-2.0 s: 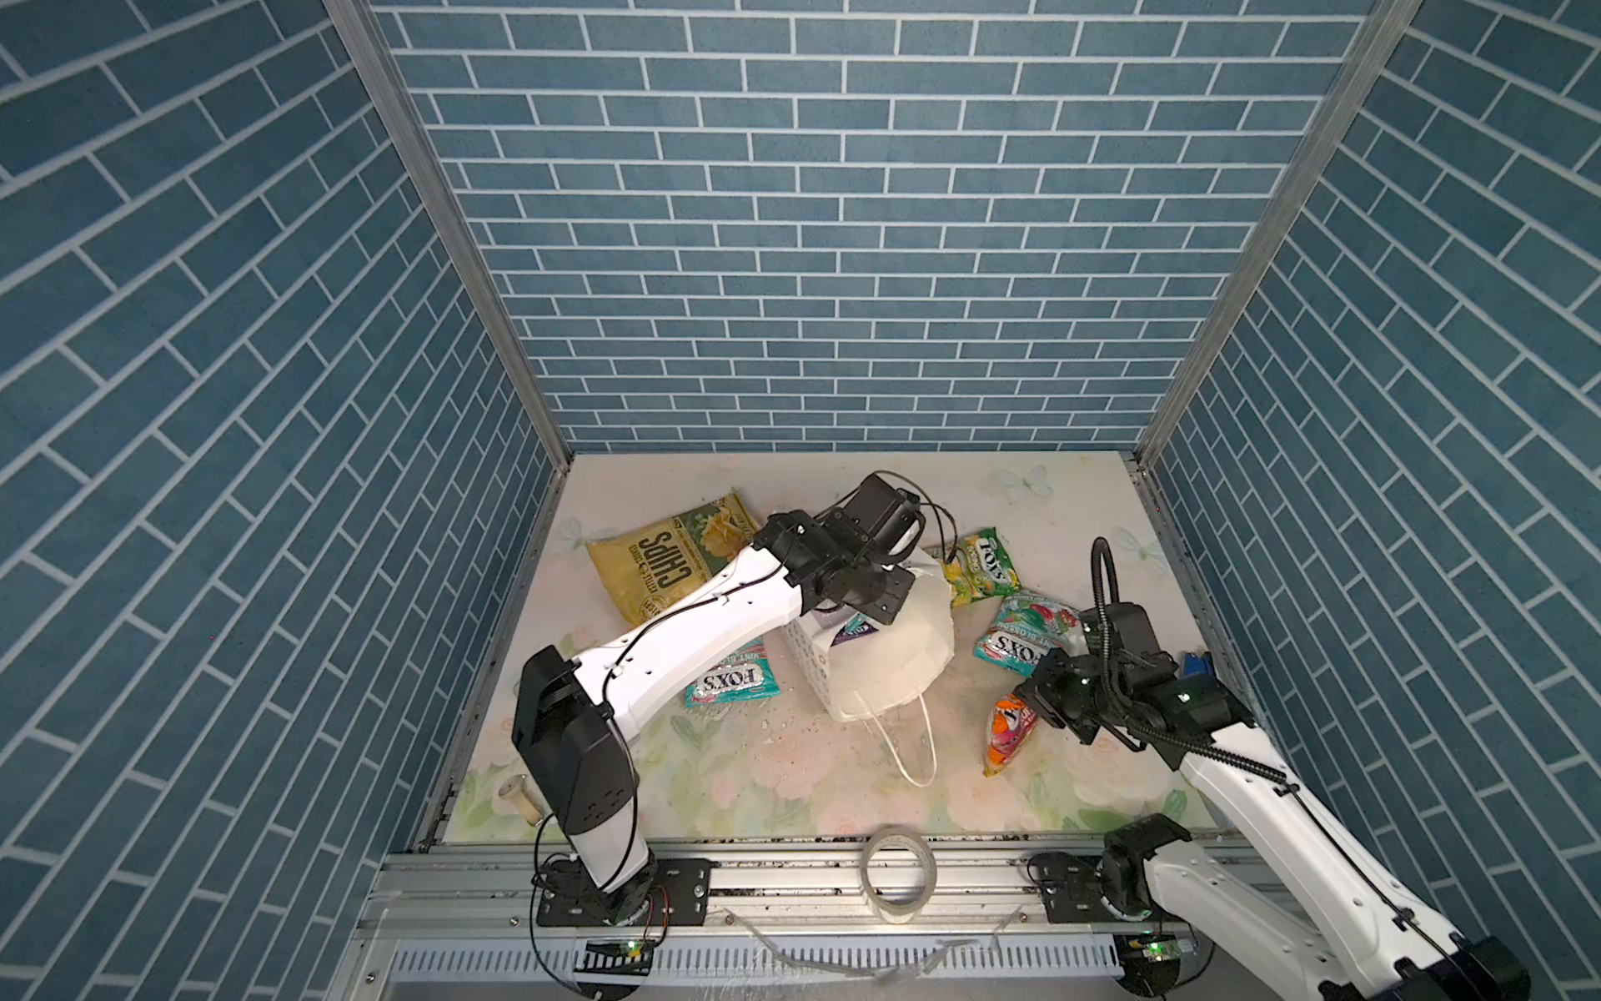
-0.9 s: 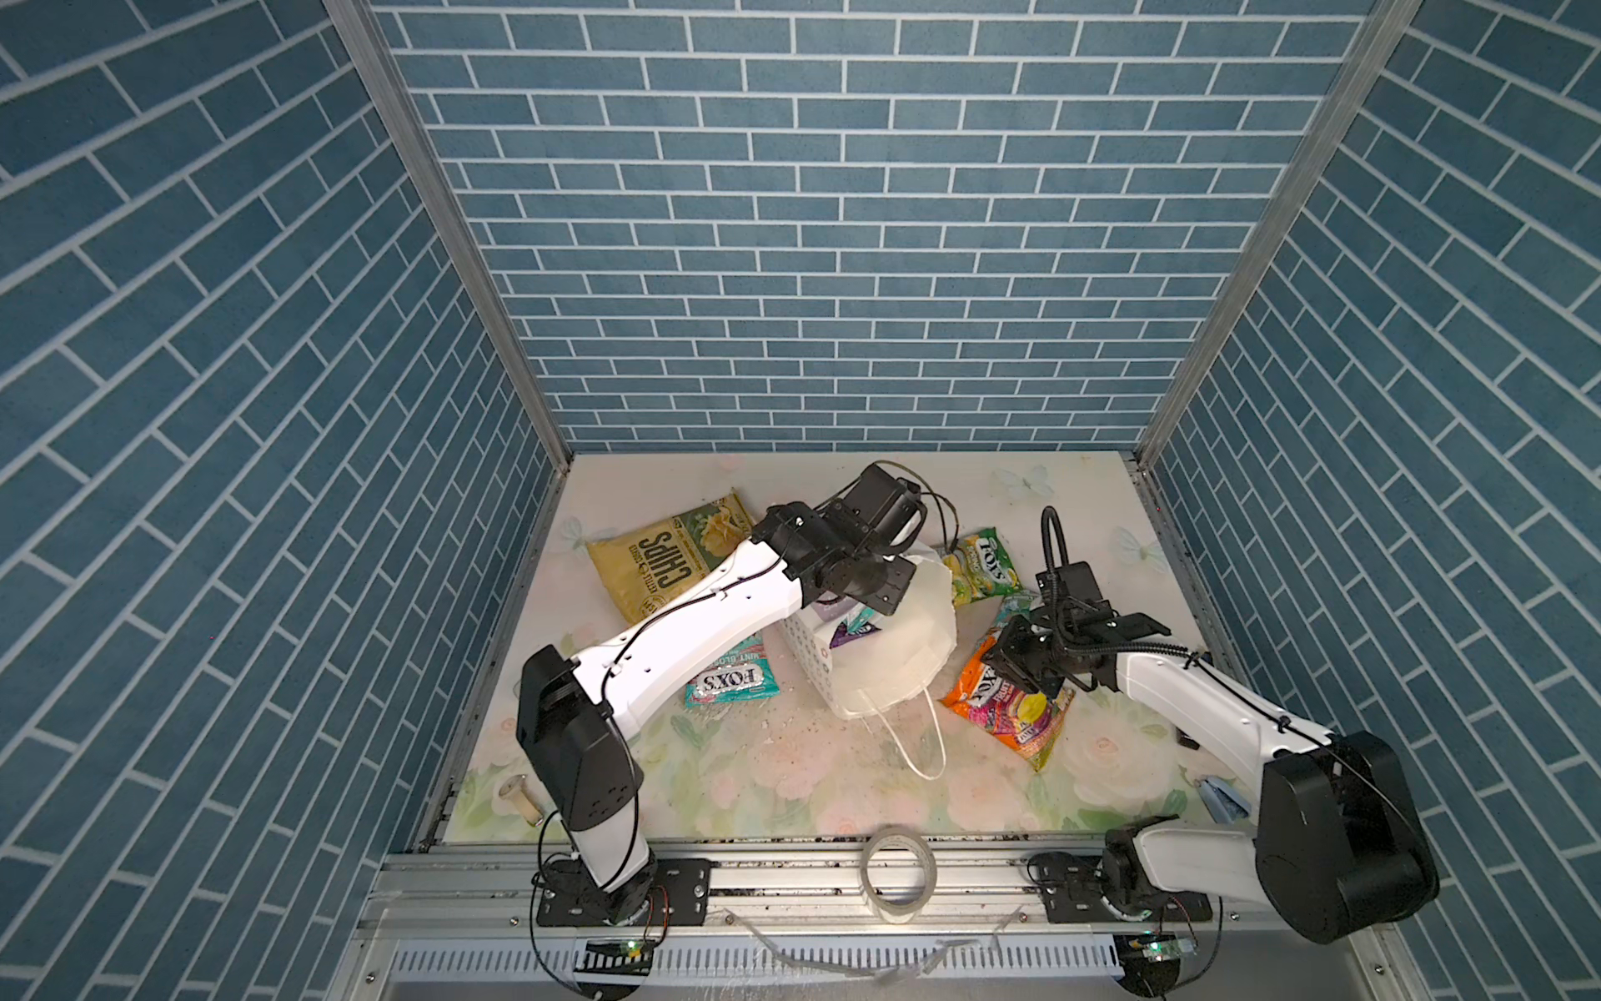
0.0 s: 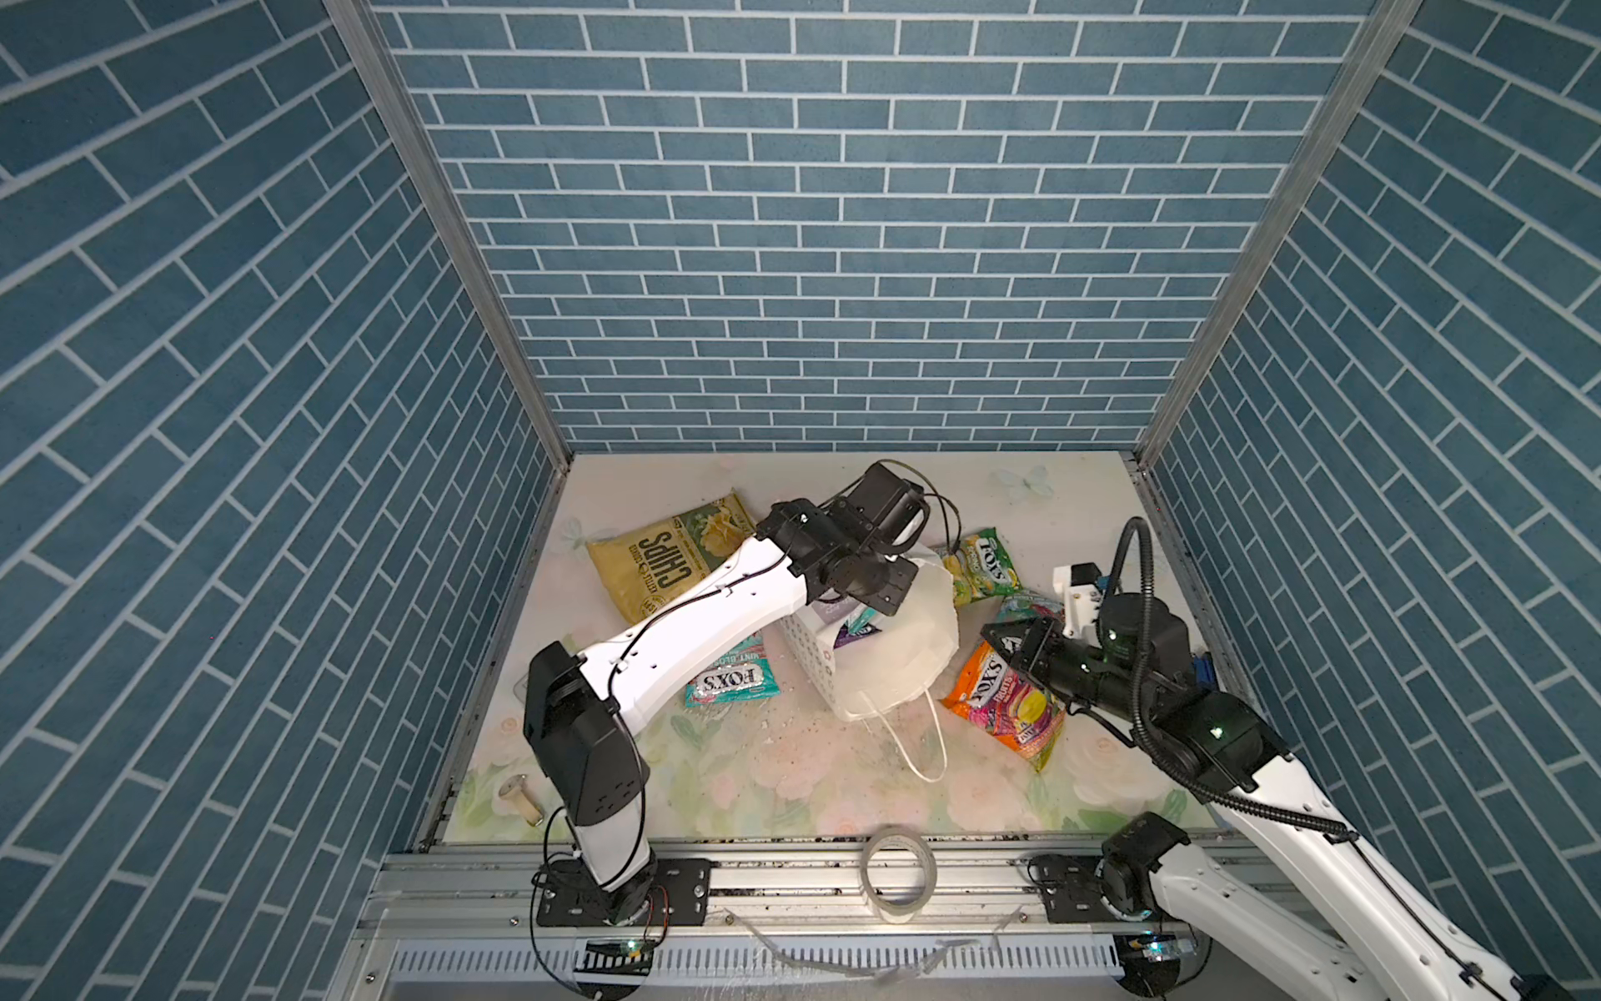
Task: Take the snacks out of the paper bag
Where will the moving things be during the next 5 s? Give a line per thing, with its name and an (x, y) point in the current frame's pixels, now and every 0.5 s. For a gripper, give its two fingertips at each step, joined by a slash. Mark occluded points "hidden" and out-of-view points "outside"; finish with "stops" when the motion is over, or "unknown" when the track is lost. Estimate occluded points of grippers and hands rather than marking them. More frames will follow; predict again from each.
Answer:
robot's right gripper: (983, 629)/(986, 633) (883, 647)/(887, 649) (859, 622)/(864, 625) (856, 614)/(864, 620) (862, 621)/(868, 626) (855, 631)/(861, 637) (852, 634)/(858, 640) (839, 654)/(846, 664) stops

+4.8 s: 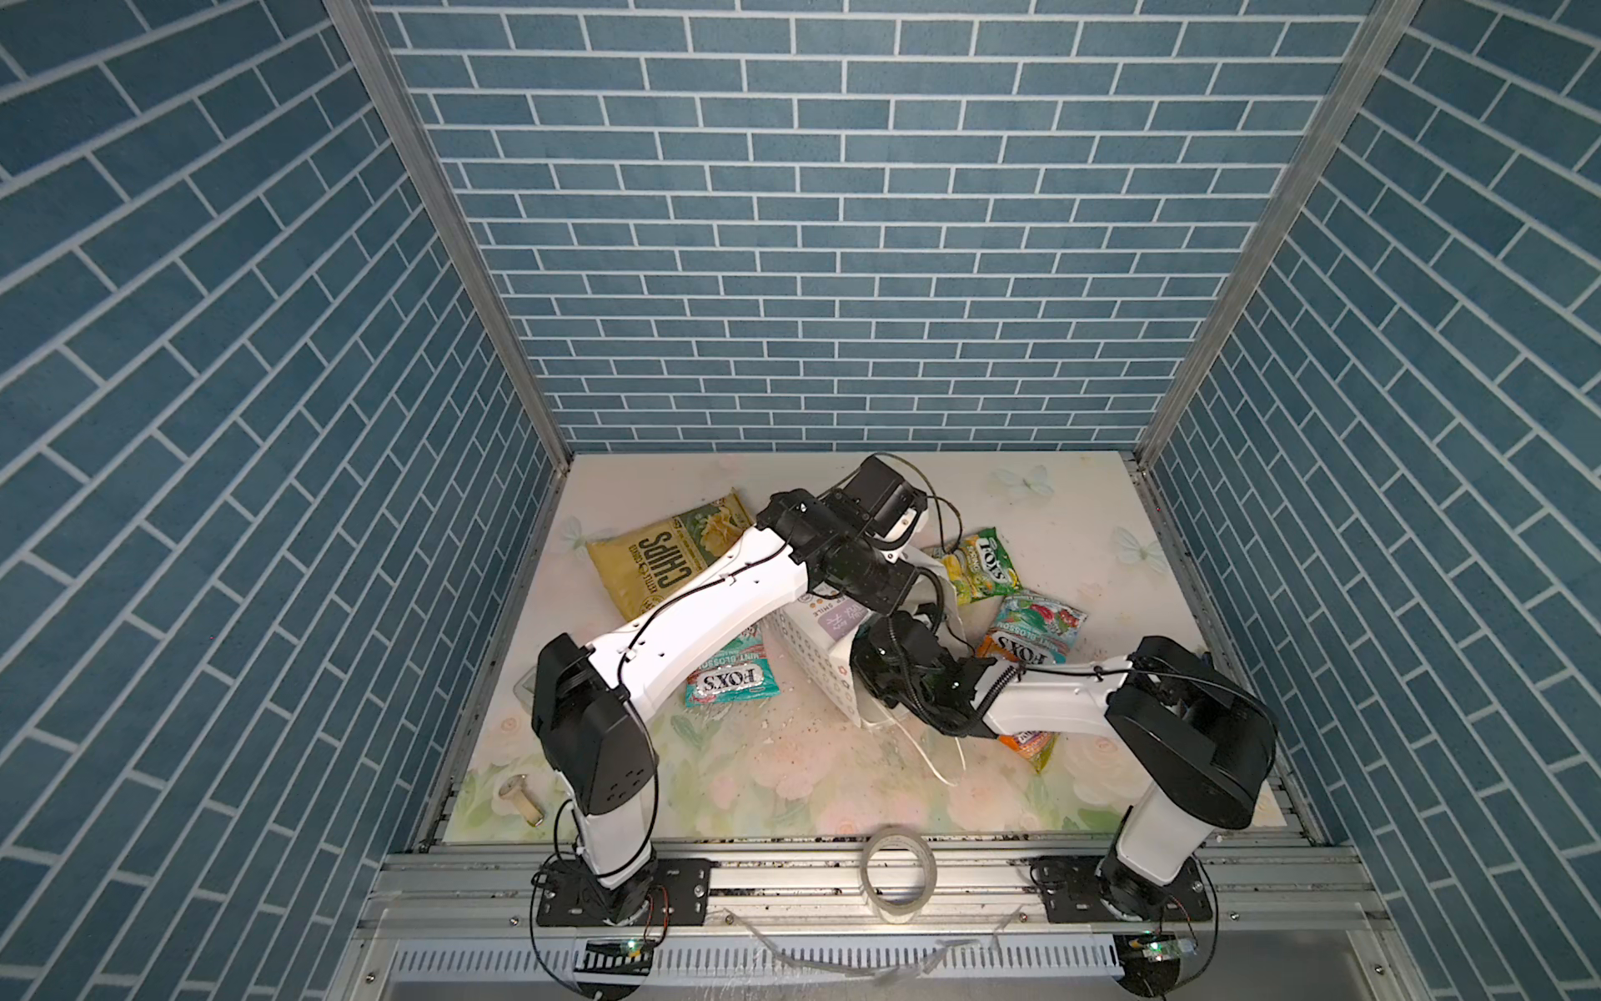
purple snack packet: hidden hidden hidden hidden (845, 633) (853, 638) (878, 653) (923, 658) (1015, 662) (1001, 685) (962, 711)
robot's right gripper: (845, 644)/(854, 656) (839, 643)/(847, 655) (837, 639)/(837, 639) (846, 631)/(846, 631) (859, 636)/(859, 636) (869, 635)/(870, 635) (903, 638)/(903, 638) (943, 641)/(943, 641) (1042, 633)/(1042, 633) (1057, 669)/(1057, 669) (960, 676)/(960, 676)

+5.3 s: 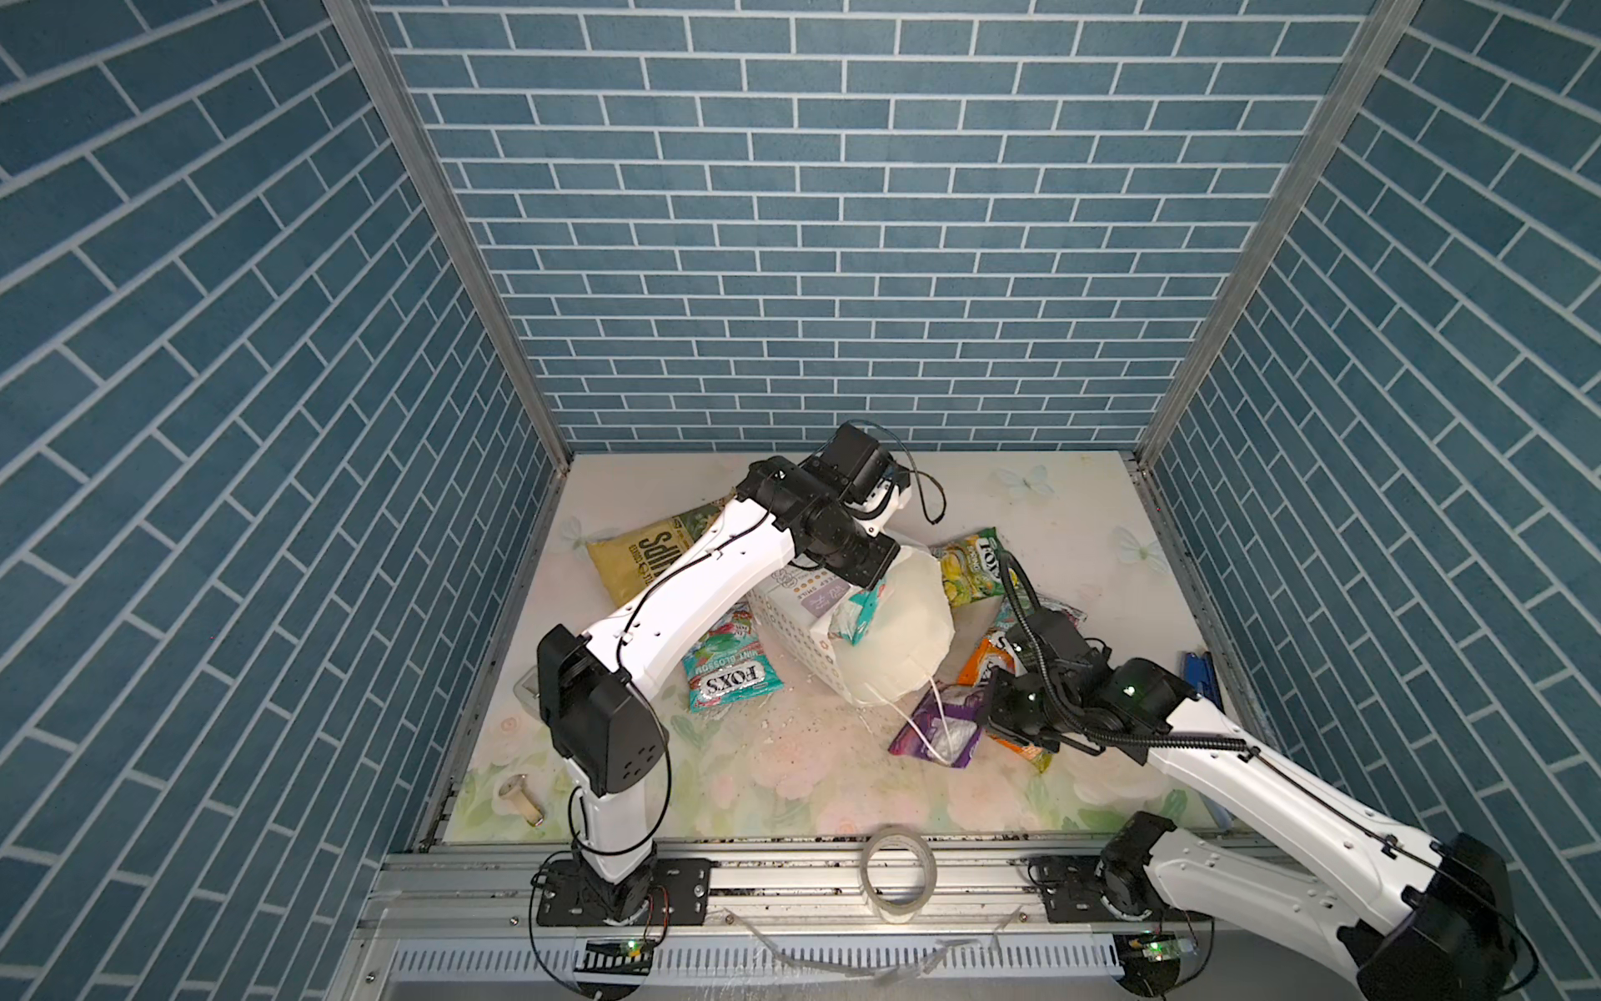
purple snack packet: (941, 726) (911, 730) (884, 726) (868, 718) stops
robot's right gripper: (975, 718)/(975, 718) (969, 754)/(969, 754) (911, 721)/(911, 721) (926, 713)/(935, 721) (988, 700)/(999, 708) (944, 650)/(953, 655) (878, 634)/(887, 638) (863, 630)/(873, 635) (860, 634)/(874, 639) (854, 630)/(868, 635) (850, 646)/(864, 651)

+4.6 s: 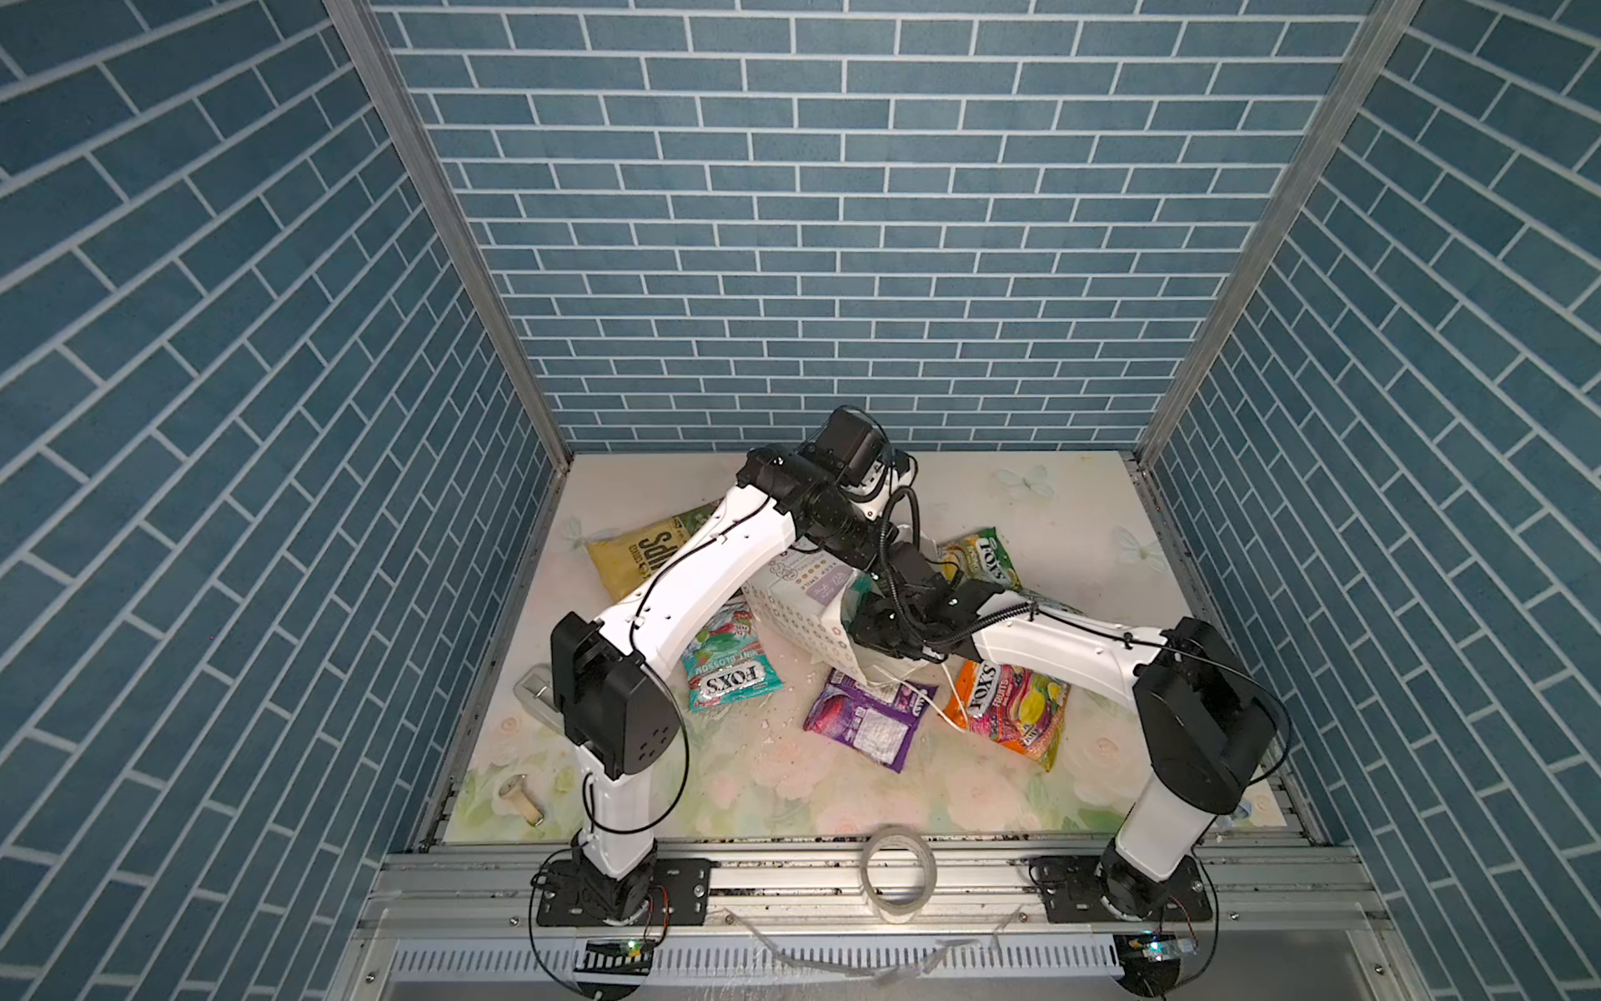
white paper bag: (841, 603) (842, 604) (843, 605) (841, 605) (836, 604) (831, 602) (830, 601) (849, 611) (866, 620) stops
robot's left gripper: (881, 556)/(881, 556) (880, 564)/(880, 564) (883, 561)/(883, 561) (887, 561)/(887, 562) (882, 565)/(882, 565) (875, 561)/(875, 561) (870, 557)/(870, 557) (891, 575)/(891, 575) (914, 586)/(914, 586) stops

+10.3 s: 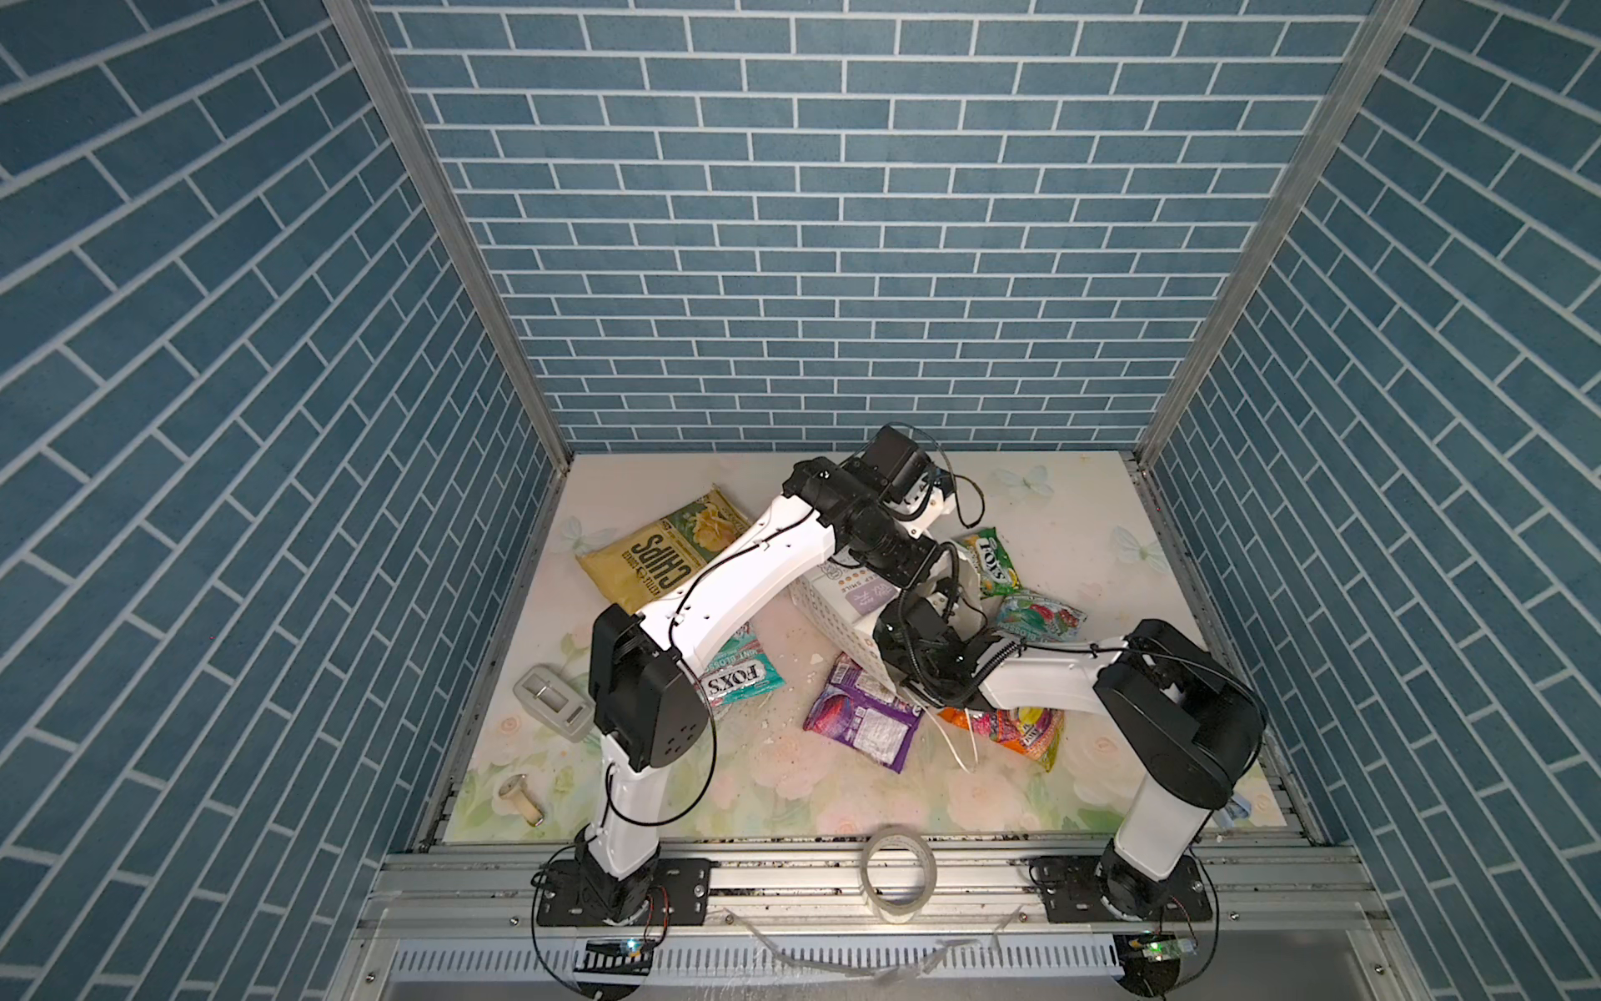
white paper bag: (881, 613) (880, 611) (879, 610) (878, 608) (877, 607) (873, 602) (870, 597) (870, 593) (872, 587) (884, 571) (898, 553)
teal candy packet: hidden hidden hidden (891, 601) (903, 597) (911, 594) (919, 601) (949, 618) (1063, 602) (1104, 600) (1108, 608)
robot's left gripper: (928, 579)/(928, 579) (929, 582)/(929, 582) (929, 581)/(929, 581) (923, 572)/(923, 572) (917, 568)/(917, 568) (910, 558)/(910, 558) (907, 550)/(907, 550) (904, 544)/(904, 544) (904, 535)/(904, 535) (893, 524)/(893, 524) (862, 496)/(862, 496)
robot's right gripper: (887, 632)/(898, 639) (891, 632)/(891, 632) (892, 630)/(892, 630) (897, 628)/(897, 628) (897, 610)/(897, 610) (903, 608)/(903, 608) (911, 614)/(911, 614) (931, 612)/(931, 612) (1023, 591)/(1023, 591) (1082, 587)/(1082, 587) (1064, 589)/(1064, 589)

